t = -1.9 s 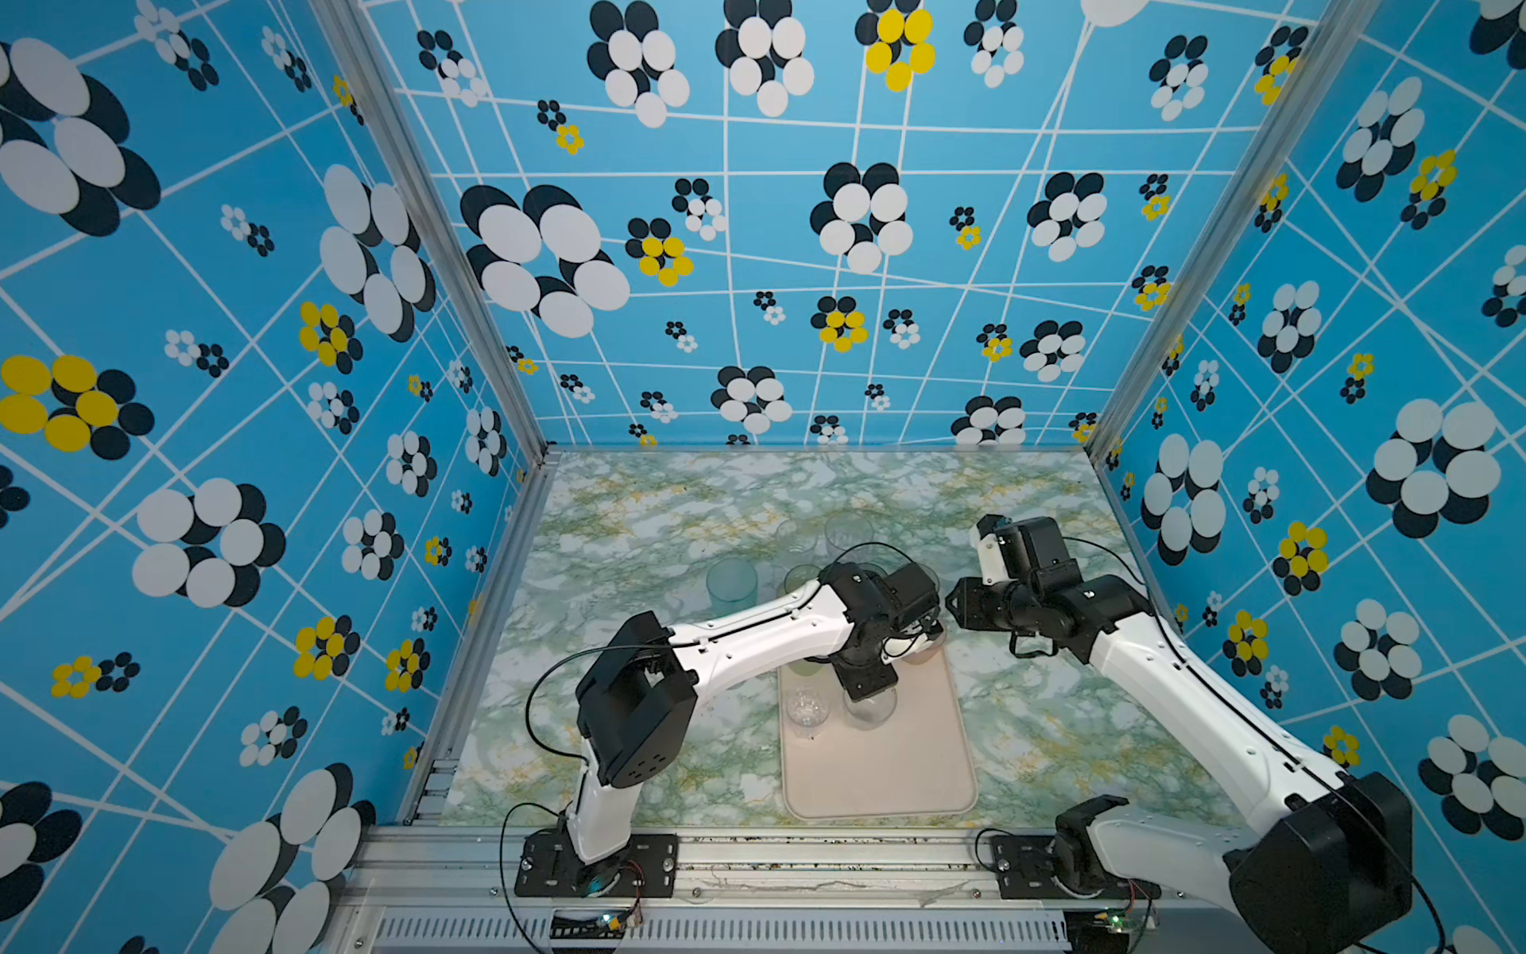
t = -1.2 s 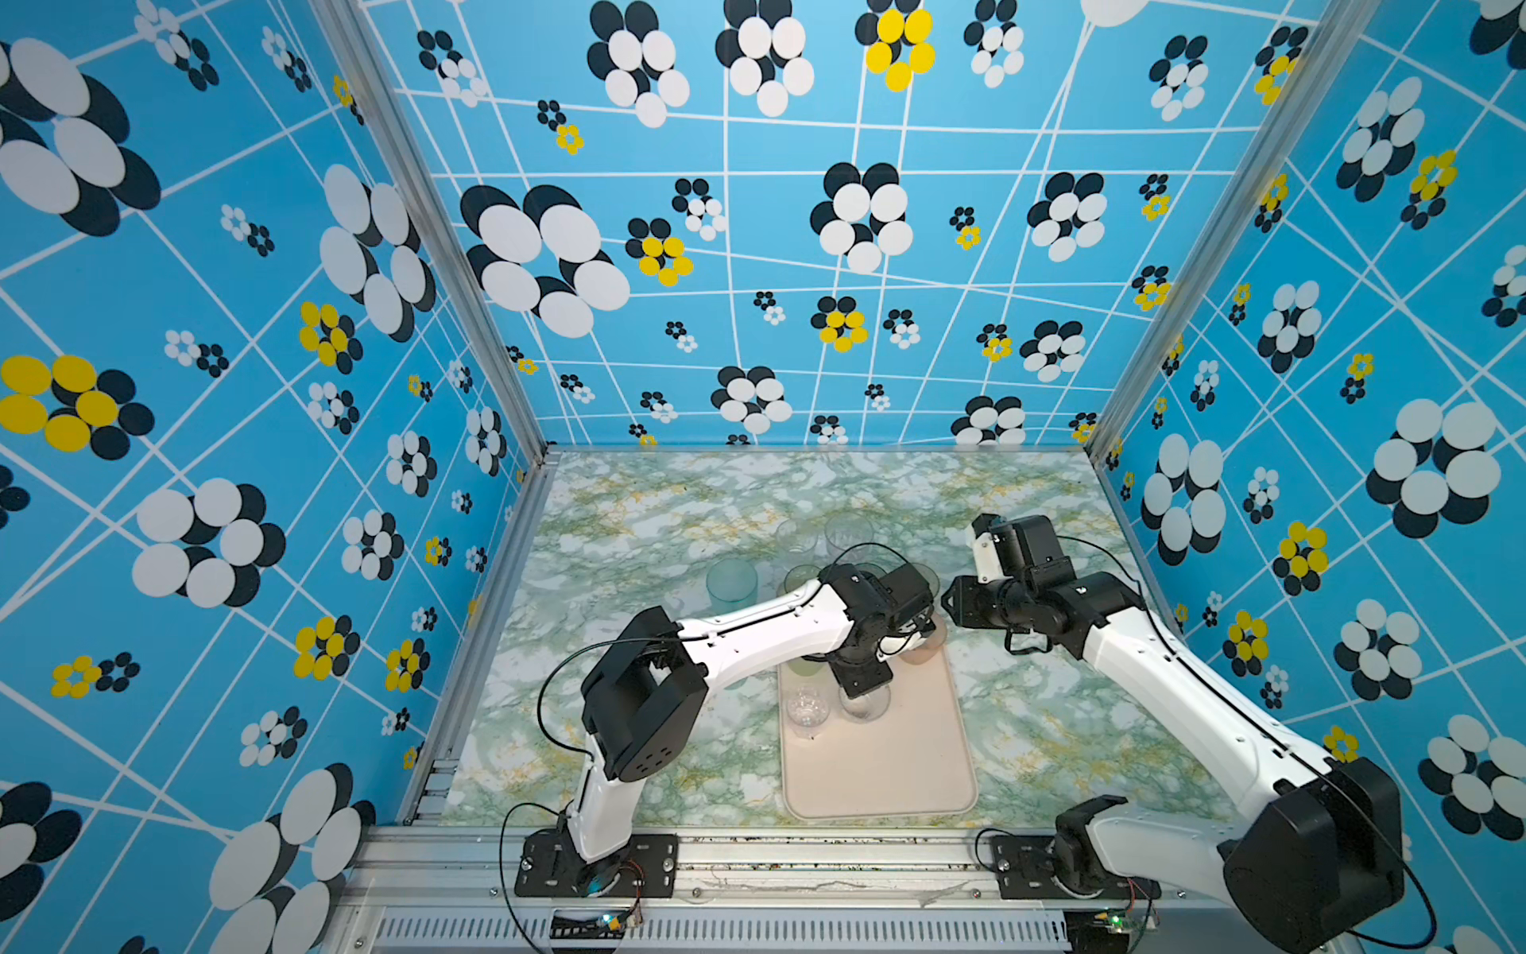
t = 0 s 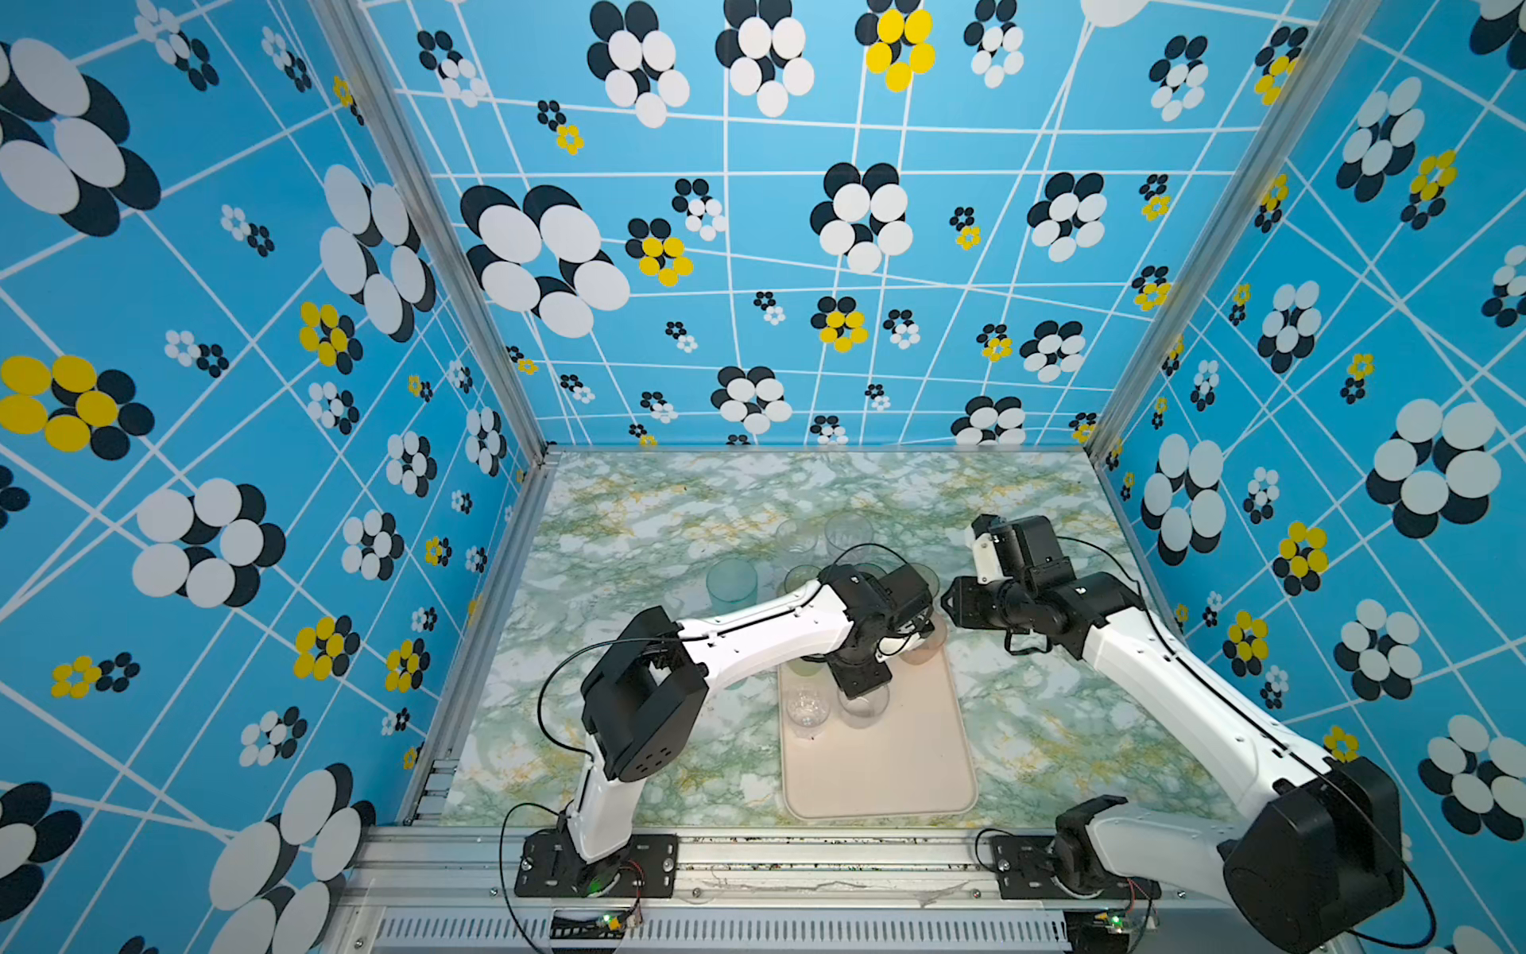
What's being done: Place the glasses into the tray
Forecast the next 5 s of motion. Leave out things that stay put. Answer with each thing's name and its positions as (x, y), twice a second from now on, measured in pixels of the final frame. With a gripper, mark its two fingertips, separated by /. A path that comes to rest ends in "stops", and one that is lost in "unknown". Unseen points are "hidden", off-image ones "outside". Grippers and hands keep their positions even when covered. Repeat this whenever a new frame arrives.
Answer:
large clear glass: (846, 546) (846, 546) (846, 546) hidden (846, 546) (846, 546) (846, 546) (848, 542) (851, 536) (878, 495) (940, 576)
robot's left gripper: (851, 671)/(856, 682) (851, 670)/(856, 680) (852, 661)/(858, 671) (798, 563)/(810, 572) (714, 560)/(731, 562) stops
robot's right gripper: (942, 602)/(961, 603) (941, 602)/(960, 603) (941, 602)/(960, 603) (929, 576)/(947, 577) (884, 535)/(900, 534) (869, 528)/(881, 526) (867, 531)/(874, 530) (869, 531)/(871, 530) (871, 527)/(872, 527) (900, 483)/(901, 483) (972, 556)/(973, 555)

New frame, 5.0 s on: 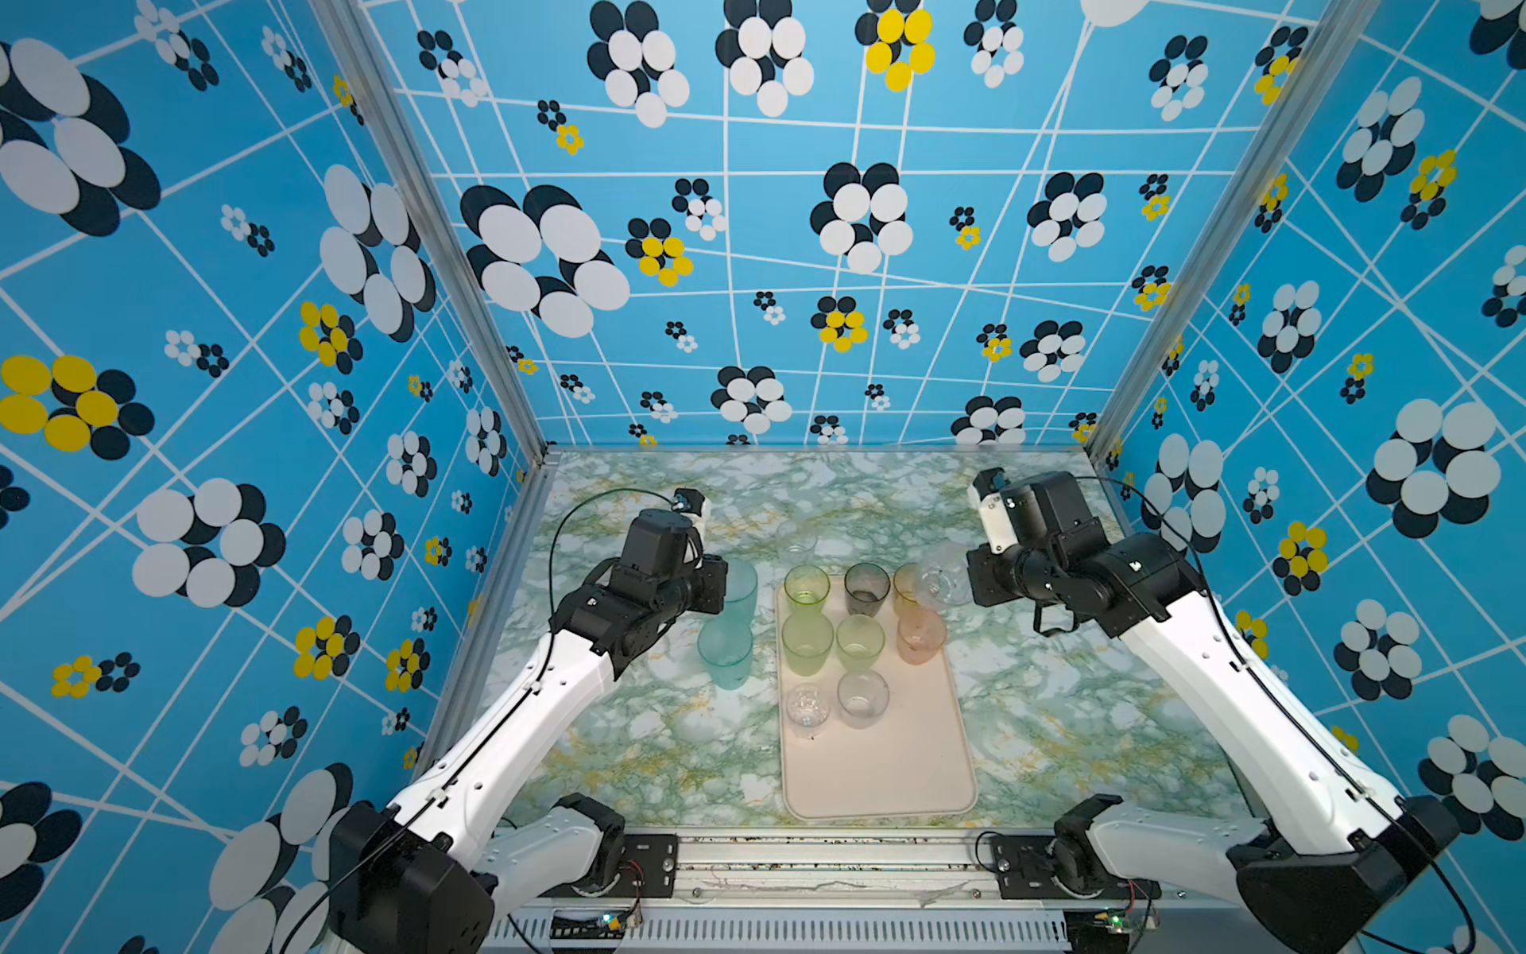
large clear glass: (944, 582) (951, 675) (930, 696) stops
robot's left gripper: (708, 565)/(726, 567) (716, 555)/(734, 558) (718, 557)/(737, 559) (720, 556)/(738, 559) (725, 552)/(744, 555) (734, 546)/(751, 549) (756, 532)/(772, 536) (769, 526)/(782, 530) stops
robot's right gripper: (974, 565)/(976, 564) (979, 660)/(980, 660) (959, 677)/(960, 677) (958, 676)/(960, 675) (955, 678)/(958, 678) (951, 672)/(968, 671) (958, 627)/(979, 626) stops

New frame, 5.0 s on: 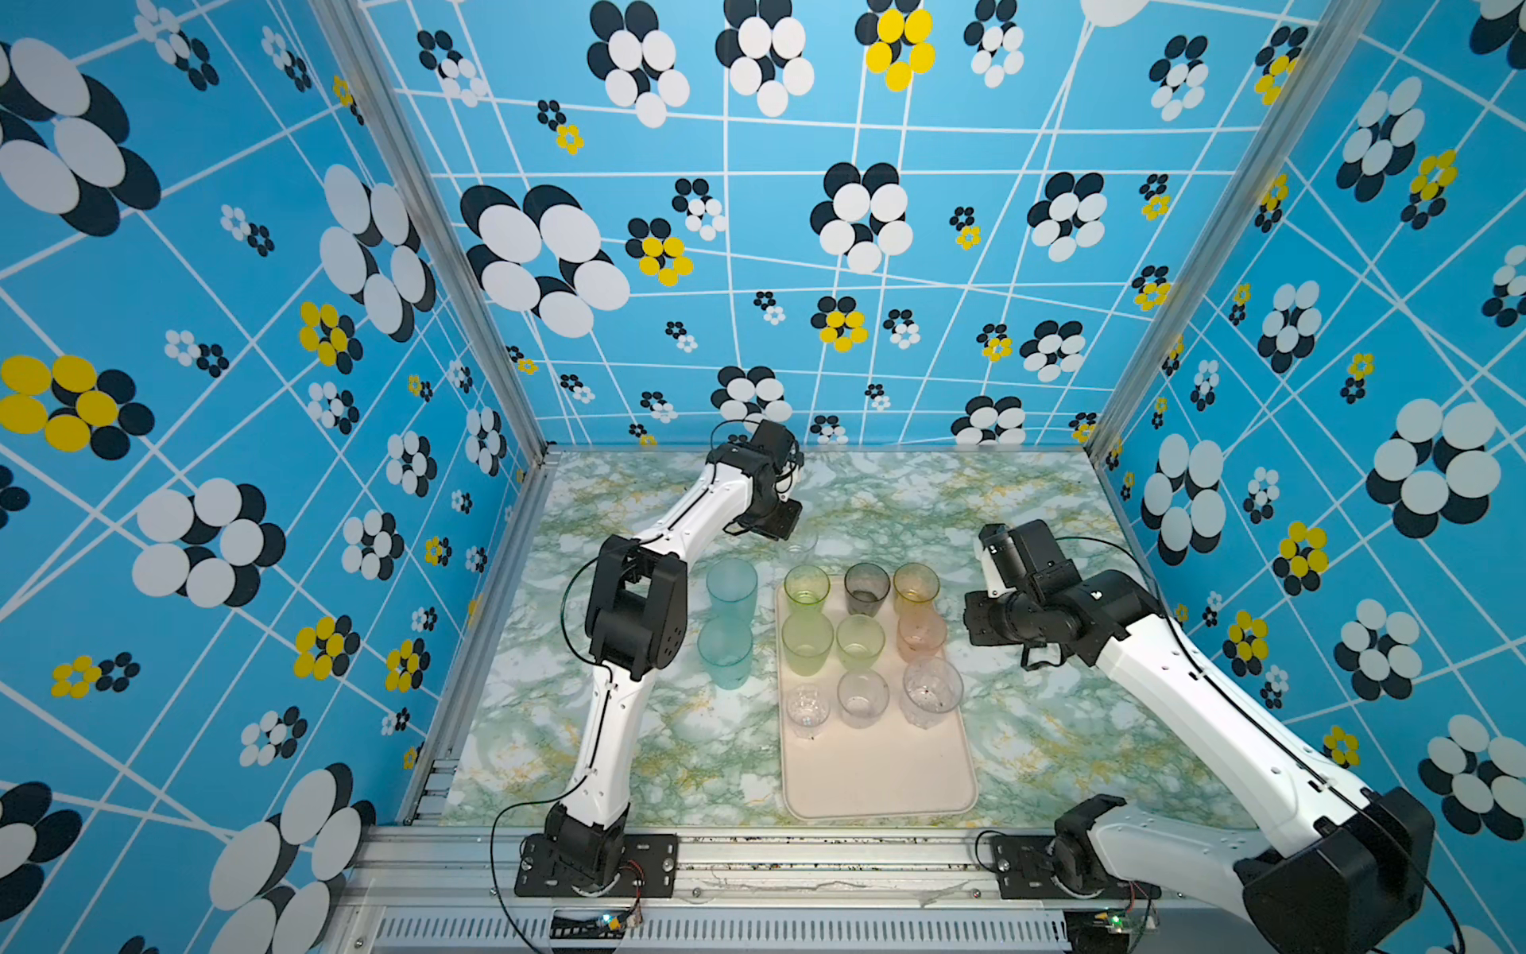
short clear glass: (794, 544) (794, 544) (794, 540) (803, 535) (885, 668) (942, 766) stops
robot's left gripper: (778, 530)/(784, 532) (781, 536)/(783, 537) (784, 532)/(785, 533) (789, 493)/(790, 493) (873, 611)/(874, 613) (937, 737)/(937, 739) (947, 741)/(947, 743) stops
robot's right gripper: (965, 619)/(986, 618) (966, 619)/(986, 618) (963, 621)/(984, 620) (981, 613)/(1002, 614) (988, 595)/(1008, 598) (988, 578)/(1007, 583) stops

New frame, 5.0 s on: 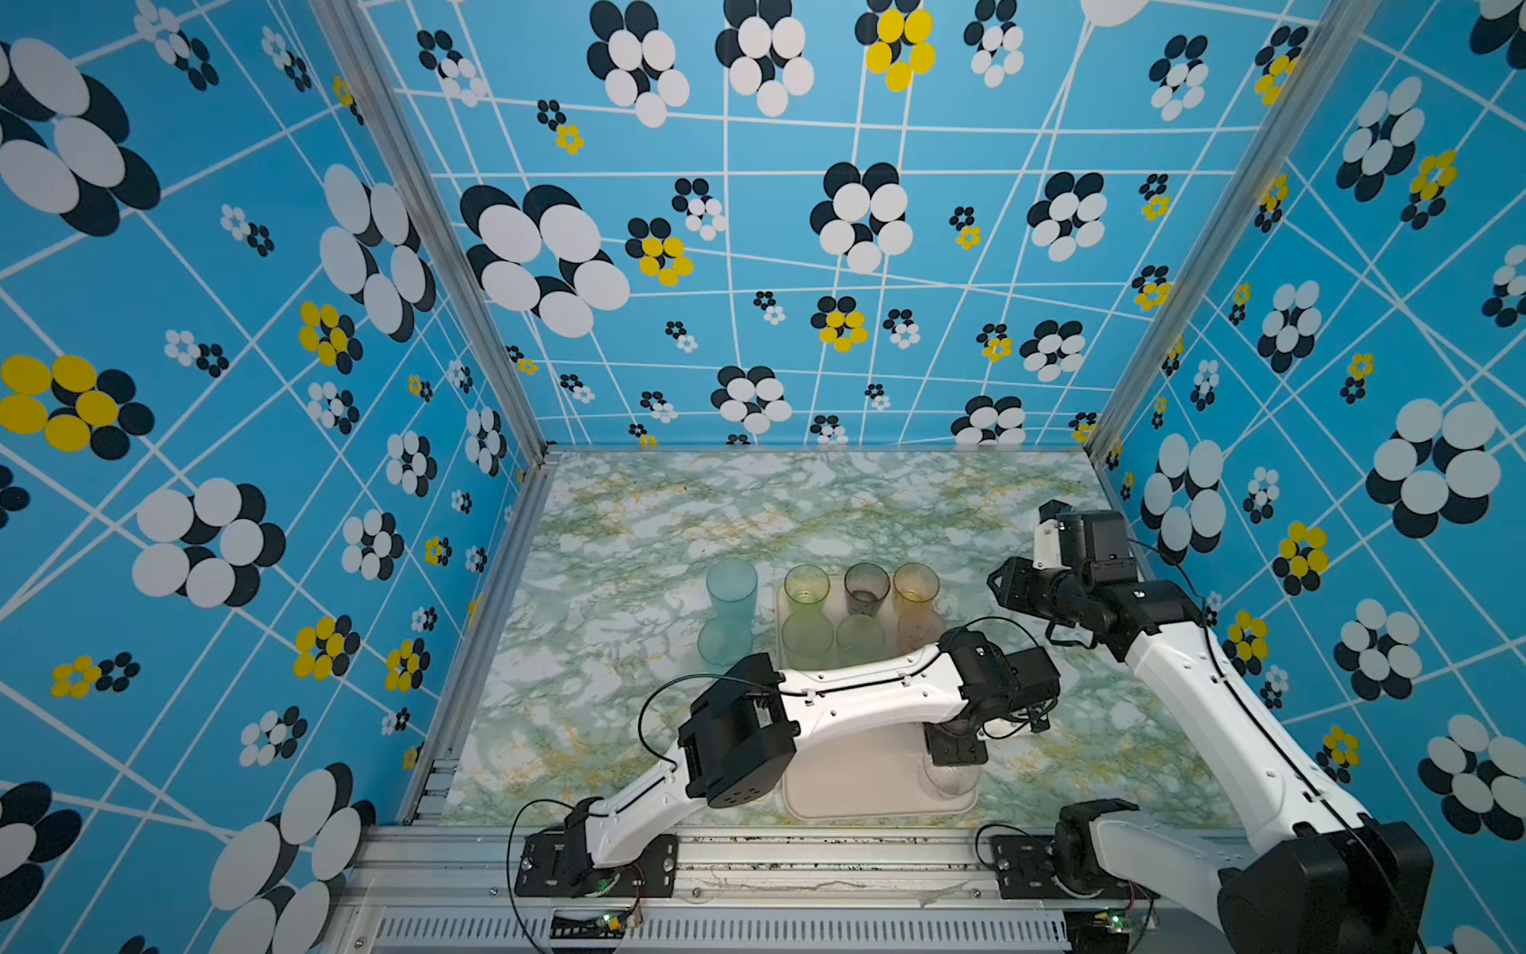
robot's left gripper: (943, 734)/(945, 748) (948, 727)/(951, 744) (954, 703)/(958, 720) (783, 573)/(801, 586) (643, 573)/(670, 576) (614, 584)/(648, 584) stops
robot's right gripper: (989, 580)/(1008, 585) (990, 580)/(1008, 585) (991, 578)/(1011, 584) (977, 573)/(997, 576) (850, 565)/(870, 559) (790, 557)/(804, 551) (754, 573)/(768, 565) (745, 569)/(757, 562) (747, 575)/(757, 570) (752, 570)/(752, 570) (746, 556)/(747, 556)

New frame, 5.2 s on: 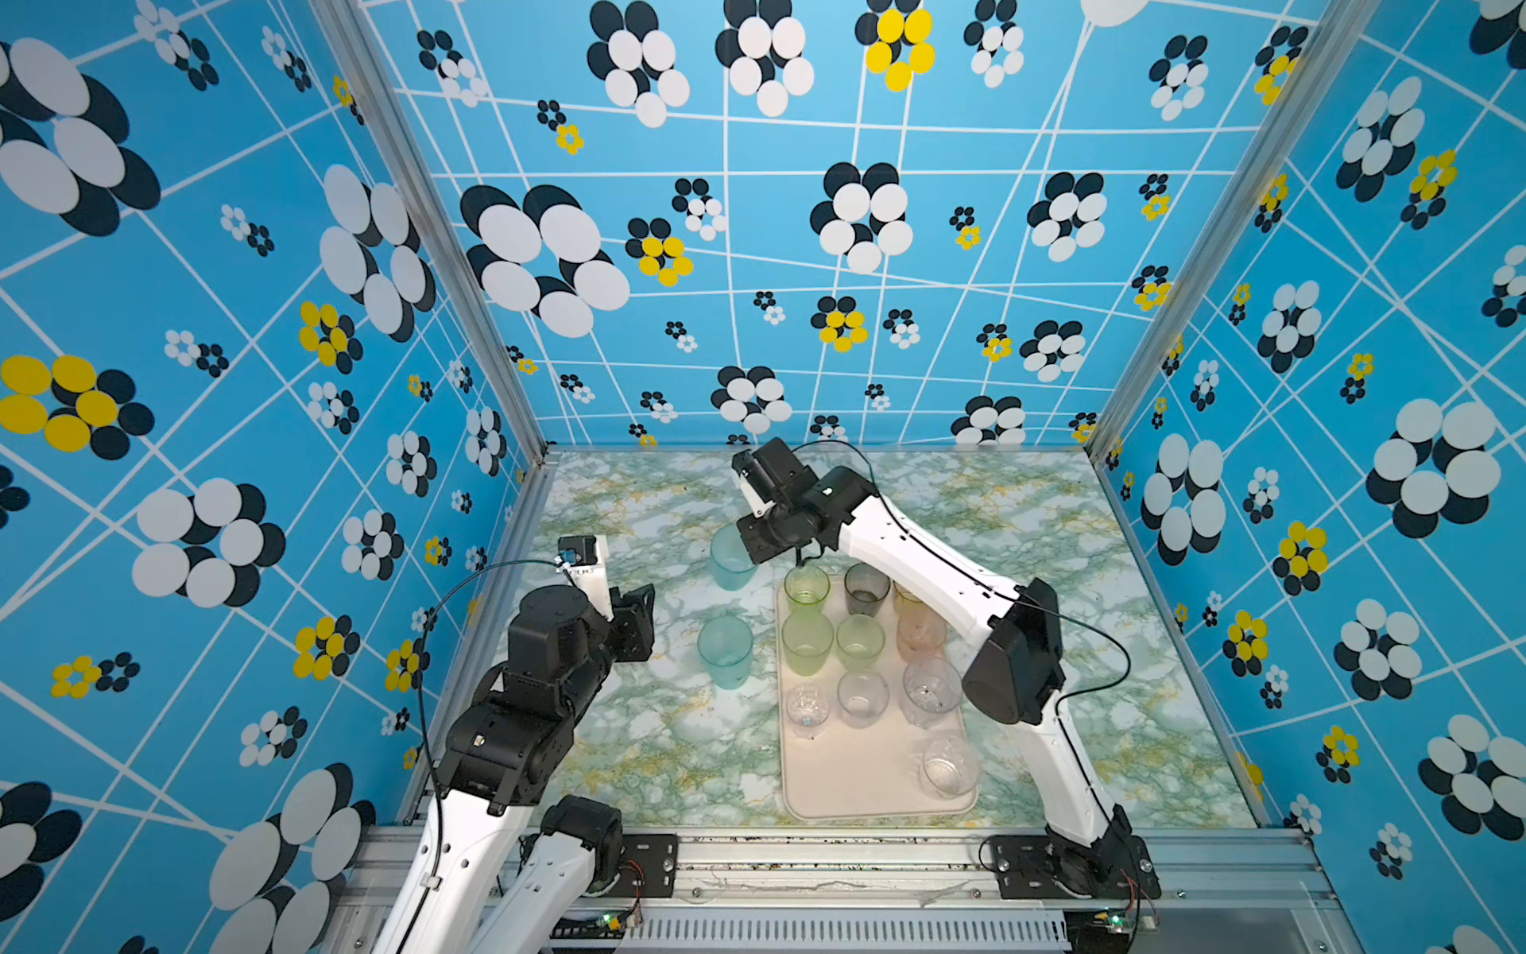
teal glass: (734, 558) (794, 626) (854, 694) (889, 736) (890, 740) stops
robot's left gripper: (622, 591)/(653, 589) (637, 604)/(666, 602) (644, 598)/(671, 597) (656, 597)/(682, 596) (657, 596)/(683, 596) (659, 594)/(685, 594) (669, 599)/(695, 599) (672, 598)/(699, 599) (673, 602)/(699, 603) (674, 606)/(700, 607) (679, 615)/(701, 616)
robot's right gripper: (756, 536)/(756, 536) (845, 550)/(846, 549) (908, 665)/(909, 665) (905, 715)/(906, 714) (912, 712)/(912, 712) (918, 723)/(919, 723) (914, 726)/(914, 726) (913, 728)/(913, 728) (909, 730)/(917, 725) (907, 729)/(923, 718) (918, 691)/(940, 679)

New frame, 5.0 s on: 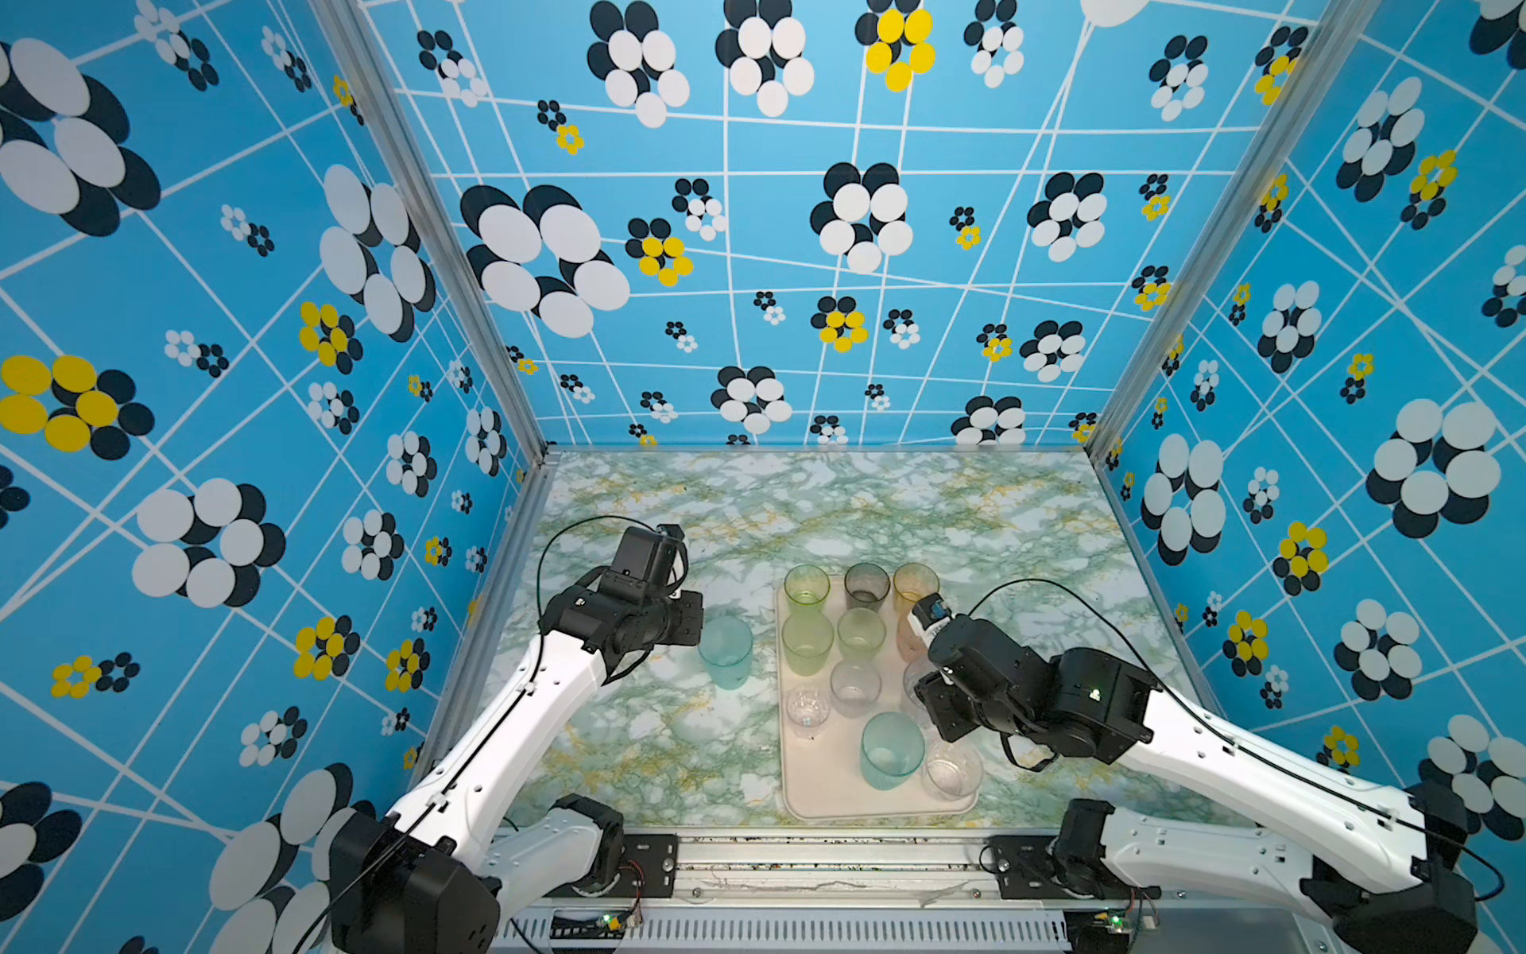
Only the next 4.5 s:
teal glass: (725, 649) (725, 649) (725, 649) (725, 649) (726, 648) (729, 645) (742, 662) (776, 723) (811, 752) (823, 755)
robot's left gripper: (679, 615)/(701, 616) (688, 623)/(706, 624) (693, 630)/(710, 632) (699, 636)/(710, 637) (703, 640)/(706, 640) (704, 628)/(705, 629) (712, 640)/(713, 640) (755, 703)/(755, 704) (796, 725)/(797, 726) (808, 727)/(809, 728)
robot's right gripper: (918, 691)/(940, 679) (943, 662)/(967, 653) (945, 658)/(970, 648) (945, 657)/(970, 648) (945, 657)/(970, 648) (947, 656)/(972, 647) (970, 634)/(996, 629) (976, 610)/(1001, 609) stops

